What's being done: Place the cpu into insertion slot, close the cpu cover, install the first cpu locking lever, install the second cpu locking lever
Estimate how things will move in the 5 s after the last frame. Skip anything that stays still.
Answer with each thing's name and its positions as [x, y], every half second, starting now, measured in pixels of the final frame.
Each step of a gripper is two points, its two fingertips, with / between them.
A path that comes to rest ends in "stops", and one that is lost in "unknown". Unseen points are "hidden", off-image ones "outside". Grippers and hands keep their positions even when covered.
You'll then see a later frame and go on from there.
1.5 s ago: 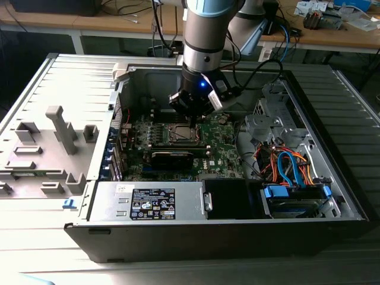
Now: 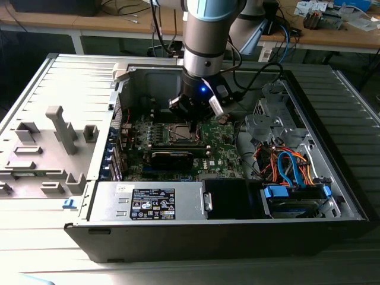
gripper: [192, 130]/[192, 130] [192, 131]/[192, 131] [193, 132]/[192, 132] [193, 133]/[192, 133] [193, 134]/[193, 134] [193, 136]/[193, 136] [193, 137]/[193, 137] [193, 138]/[193, 138] [193, 137]/[192, 137] [191, 136]/[191, 136] [187, 137]/[187, 137]

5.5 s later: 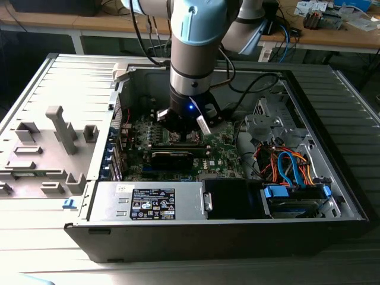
gripper: [183, 138]/[183, 138] [180, 139]/[179, 139] [177, 140]/[176, 140] [173, 141]/[173, 141] [171, 142]/[170, 142] [169, 143]/[169, 143] [169, 143]/[168, 143] stops

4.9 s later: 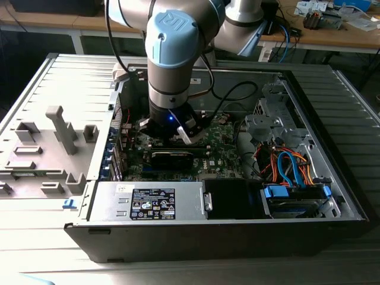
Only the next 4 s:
gripper: [166, 142]/[166, 142] [166, 142]/[166, 142] [166, 141]/[166, 141] [169, 143]/[169, 143] [172, 141]/[171, 141] [174, 137]/[174, 137] [176, 133]/[176, 133] [176, 130]/[176, 130] [177, 126]/[176, 126]

